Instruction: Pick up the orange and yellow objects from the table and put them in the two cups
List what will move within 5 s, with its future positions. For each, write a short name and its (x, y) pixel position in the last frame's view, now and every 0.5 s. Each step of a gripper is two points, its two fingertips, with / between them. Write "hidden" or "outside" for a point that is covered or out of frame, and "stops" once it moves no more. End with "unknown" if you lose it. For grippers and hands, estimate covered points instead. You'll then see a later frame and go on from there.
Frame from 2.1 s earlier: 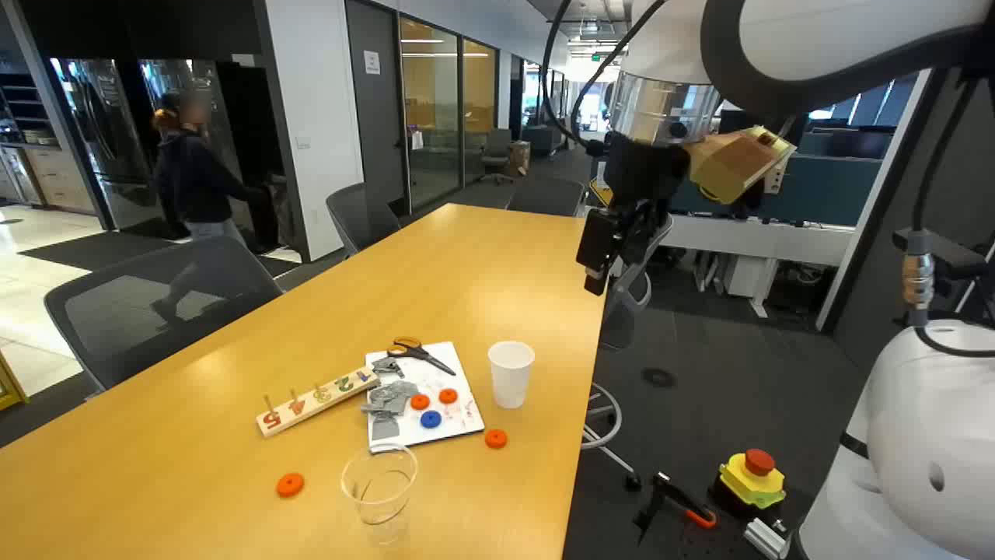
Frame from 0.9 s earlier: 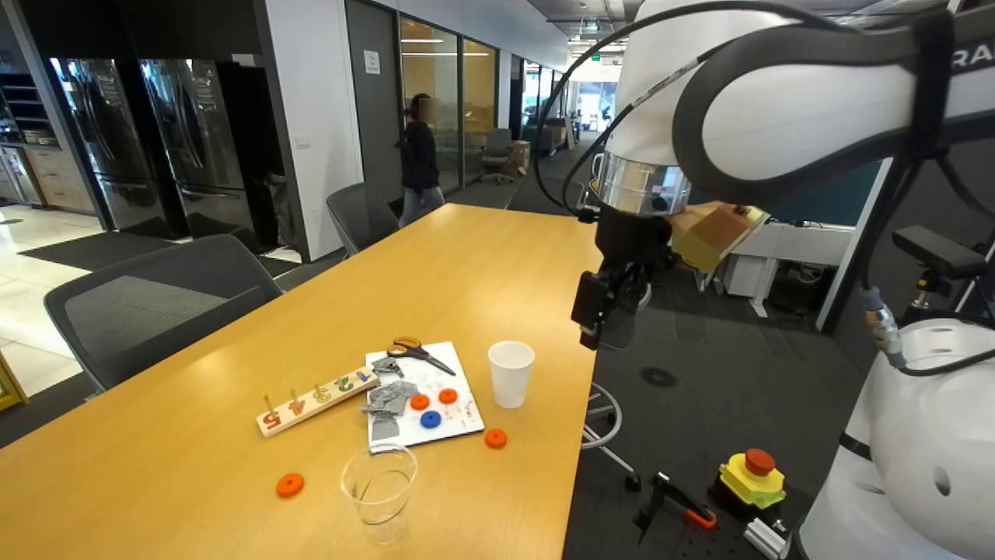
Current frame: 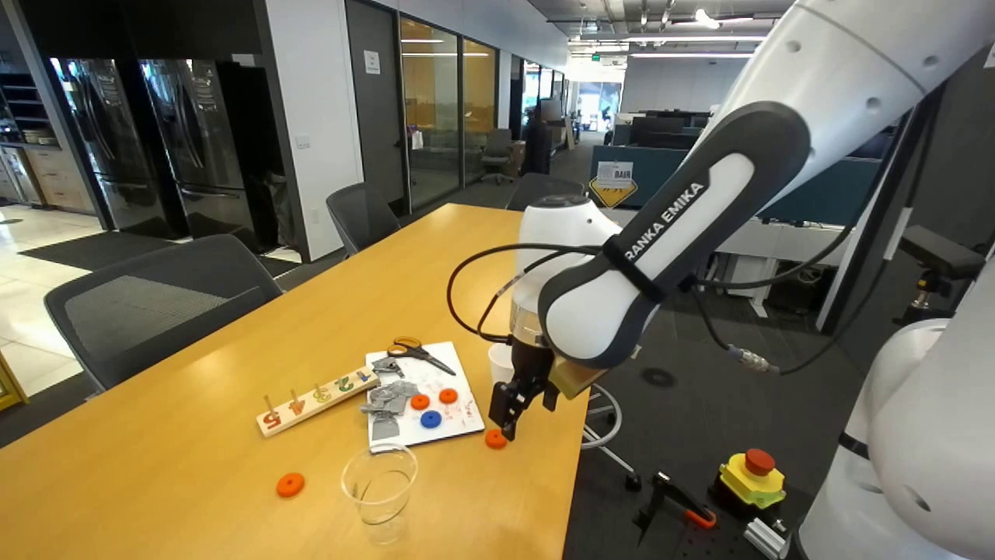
orange ring: (496, 439) (496, 439) (496, 439) (496, 439) (496, 439) (495, 440) (489, 388) (496, 341) (504, 342) (507, 347) hidden
gripper: (546, 407)/(509, 434) (539, 424)/(503, 450) (526, 421)/(491, 445) (518, 427)/(482, 450) (512, 432)/(486, 448) (505, 436)/(489, 446) (494, 390)/(477, 399) (503, 331)/(486, 338) (512, 341)/(495, 349) (515, 345)/(498, 352) (516, 332)/(481, 347)

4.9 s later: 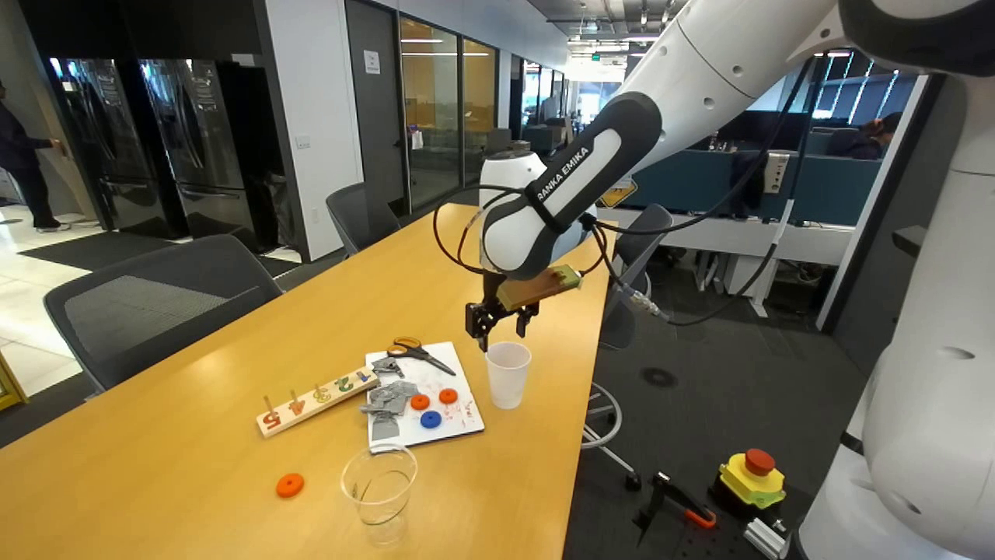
orange ring: (448, 395) (448, 395) (448, 395) (448, 395) (448, 395) (448, 395) (448, 395) (448, 395) (447, 393) (445, 385) (457, 352)
gripper: (519, 335)/(486, 349) (486, 329)/(455, 352) (469, 347)/(455, 376) (461, 366)/(460, 394) (457, 371)/(460, 399) (455, 376)/(459, 404) (451, 376)/(456, 404) (447, 381)/(453, 409) (447, 385)/(452, 405) (447, 386)/(450, 398) (451, 346)/(450, 358)

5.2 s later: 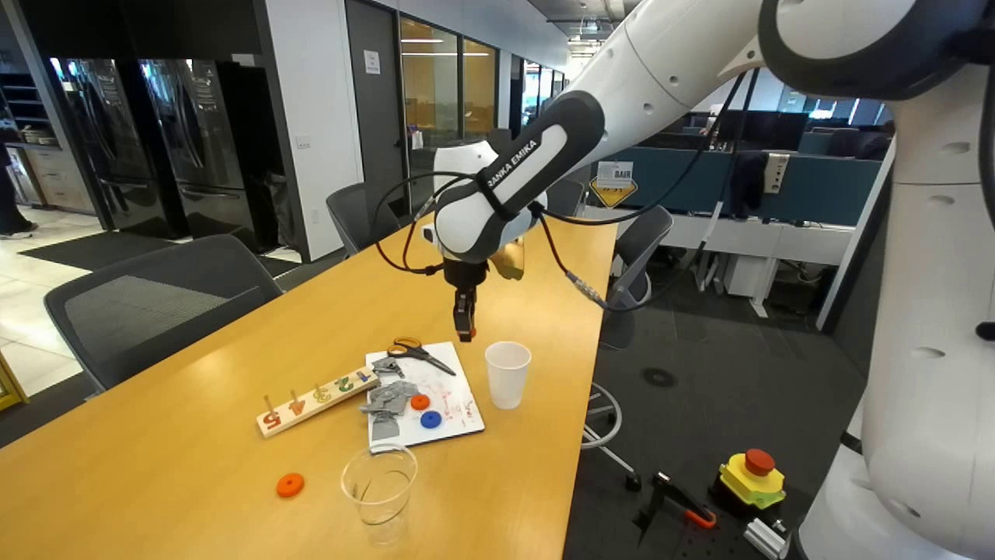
orange ring: (466, 331) (499, 332) (510, 343) hidden hidden hidden hidden hidden hidden hidden hidden
gripper: (468, 328)/(466, 340) (504, 324)/(501, 337) (514, 339)/(510, 352) (515, 343)/(508, 364) (493, 331)/(472, 356) (474, 367)/(443, 393) (463, 403)/(427, 431) (457, 404)/(420, 431) (453, 405)/(416, 430) stops

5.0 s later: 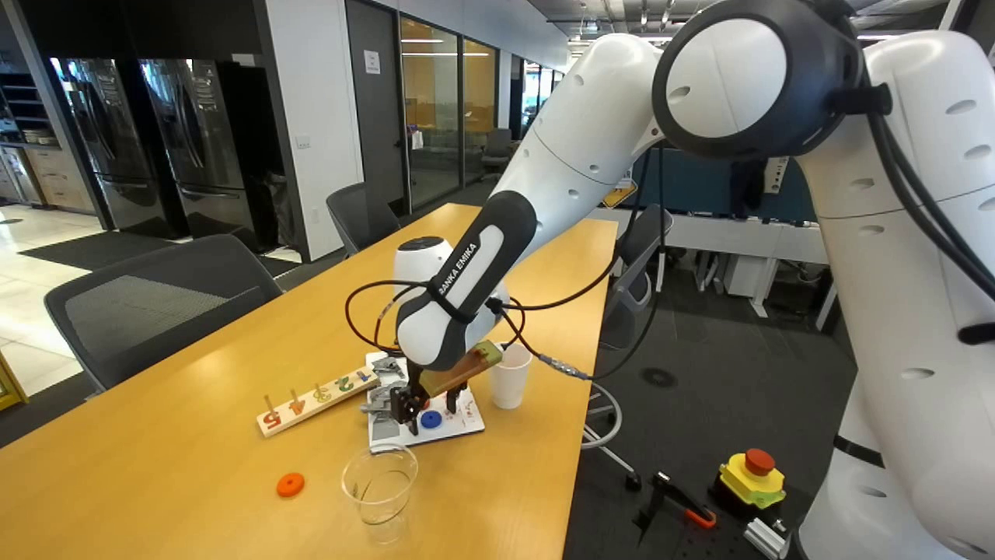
blue ring: (431, 418) (431, 418) (432, 410) (421, 399) (396, 432) (394, 462) (392, 483) (388, 508) (389, 520) stops
gripper: (451, 409)/(415, 431) (440, 415)/(422, 425) (443, 405)/(425, 415) (432, 387)/(413, 399) (406, 425)/(384, 441) (406, 455)/(383, 473) (400, 461)/(377, 478) (405, 440)/(368, 471) (376, 392)/(333, 438) (334, 427)/(298, 481) (313, 443)/(285, 494)

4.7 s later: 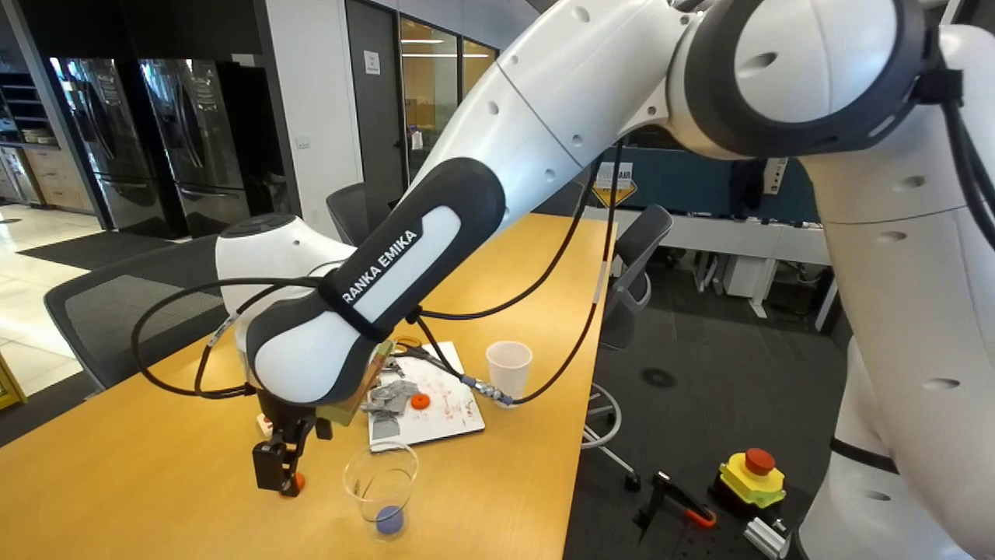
orange ring: (289, 485) (289, 485) (289, 485) (289, 485) (293, 477) (314, 436) (381, 348) (472, 307) (510, 321) (508, 339) (507, 345)
gripper: (324, 438)/(292, 490) (306, 446)/(280, 496) (303, 456)/(280, 504) (303, 463)/(281, 509) (296, 470)/(286, 491) (317, 426)/(305, 445) (383, 337)/(370, 351) (479, 301)/(466, 312) (517, 318)/(505, 328) (514, 335)/(500, 343) (512, 339)/(498, 347)

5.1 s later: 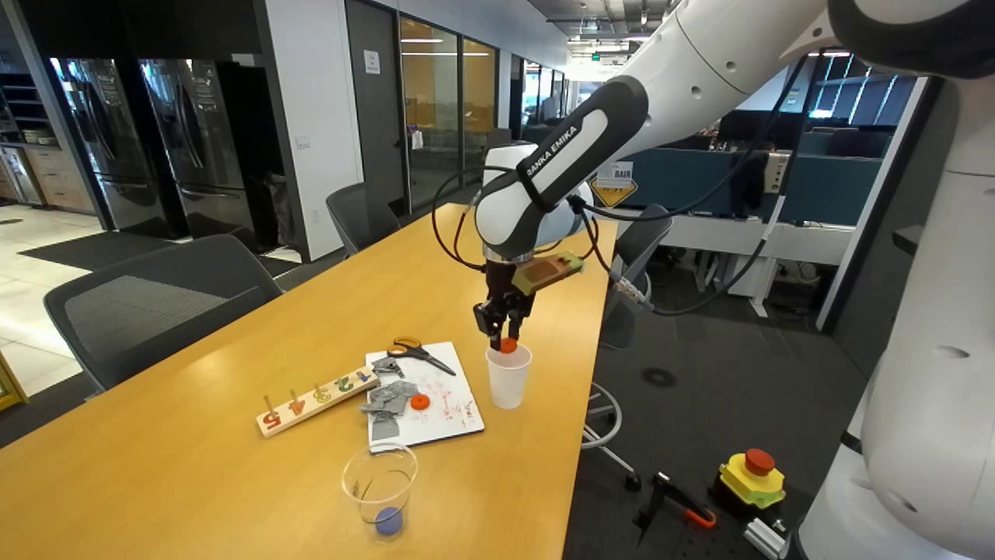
orange ring: (420, 401) (420, 401) (420, 401) (420, 401) (420, 401) (420, 401) (424, 393) (431, 379) (456, 365) (489, 351) (513, 341)
gripper: (513, 339)/(497, 348) (513, 328)/(482, 346) (478, 351)/(455, 378) (455, 376)/(440, 405) (434, 385)/(420, 414) (428, 383)/(414, 412) (423, 392)/(416, 407) (432, 385)/(424, 398) (460, 336)/(452, 347) (502, 326)/(493, 336) (519, 341)/(509, 350)

